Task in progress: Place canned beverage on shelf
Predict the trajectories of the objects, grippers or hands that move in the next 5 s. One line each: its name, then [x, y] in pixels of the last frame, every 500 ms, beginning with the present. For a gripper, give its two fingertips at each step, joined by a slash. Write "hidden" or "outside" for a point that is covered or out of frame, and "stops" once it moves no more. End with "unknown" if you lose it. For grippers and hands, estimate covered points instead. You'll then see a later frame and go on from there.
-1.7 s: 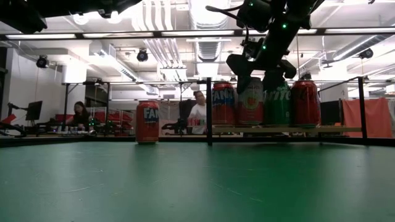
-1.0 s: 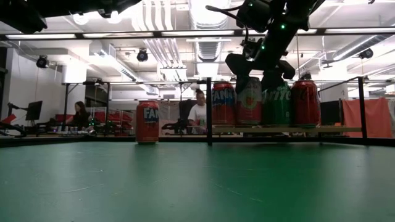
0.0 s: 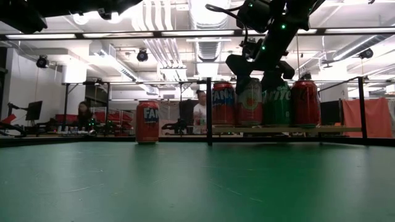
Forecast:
robot's right gripper: [238, 92]/[256, 93] [238, 93]/[256, 94] [235, 85]/[253, 88] [230, 57]/[246, 64] [239, 72]/[240, 72] [243, 88]/[243, 88] [242, 74]/[242, 74] [259, 74]/[259, 74] [256, 90]/[256, 90] [257, 86]/[257, 86] [241, 74]/[241, 74]

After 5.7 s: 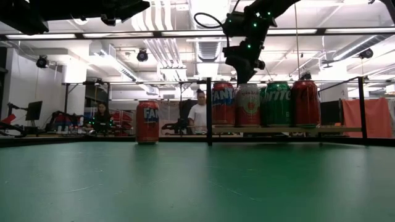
robot's left gripper: [148, 4]/outside [148, 4]/outside [148, 3]/outside [148, 3]/outside [148, 4]/outside [149, 6]/outside [148, 10]/[156, 1] [165, 15]/[170, 13] [175, 25]/[175, 25] [178, 26]/[178, 26] [178, 26]/[178, 26]
robot's right gripper: [240, 89]/[240, 89] [240, 92]/[240, 92] [241, 84]/[241, 84] [248, 81]/[248, 81] [246, 85]/[246, 85] [245, 74]/[245, 74] [237, 76]/[237, 76] [239, 77]/[239, 77] [247, 81]/[247, 81] [245, 79]/[245, 79] [247, 88]/[247, 88]

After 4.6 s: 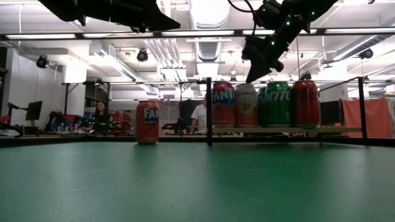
robot's right gripper: [247, 82]/[247, 82] [246, 86]/[246, 86] [237, 85]/[237, 85] [240, 86]/[240, 86] [239, 85]/[240, 85] [236, 76]/[236, 76] [235, 87]/[235, 87] [236, 90]/[236, 90] [238, 92]/[238, 92] [237, 91]/[238, 91] [239, 87]/[239, 87]

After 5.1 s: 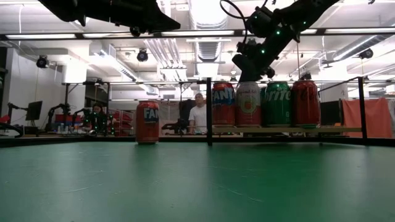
robot's right gripper: [238, 88]/[238, 88] [241, 89]/[241, 89] [241, 79]/[241, 79] [270, 66]/[270, 66] [271, 77]/[271, 77] [267, 80]/[267, 80] [268, 79]/[268, 79] [269, 80]/[269, 80] [264, 75]/[264, 75] [271, 80]/[271, 80] [270, 81]/[270, 81]

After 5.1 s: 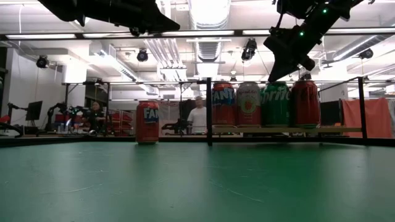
robot's right gripper: [270, 81]/[270, 81] [267, 73]/[267, 73] [268, 83]/[268, 83] [269, 80]/[269, 80] [267, 71]/[267, 71] [271, 83]/[271, 83] [274, 77]/[274, 77] [282, 72]/[282, 72] [282, 88]/[282, 88] [279, 94]/[279, 94] [281, 88]/[281, 88]

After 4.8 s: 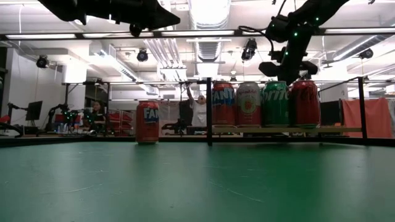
robot's left gripper: [178, 21]/[178, 21] [178, 21]/[178, 21] [178, 21]/[178, 21] [178, 21]/[178, 21] [178, 21]/[178, 21] [170, 42]/[170, 42] [146, 64]/[146, 64] [151, 84]/[152, 84] [149, 100]/[152, 103] [150, 107]/[153, 109] [149, 91]/[152, 93]
robot's right gripper: [280, 91]/[280, 91] [282, 92]/[282, 92] [281, 94]/[281, 94] [281, 92]/[281, 92] [285, 79]/[285, 79] [269, 52]/[269, 52] [262, 46]/[262, 46] [262, 47]/[262, 47] [261, 49]/[261, 49] stops

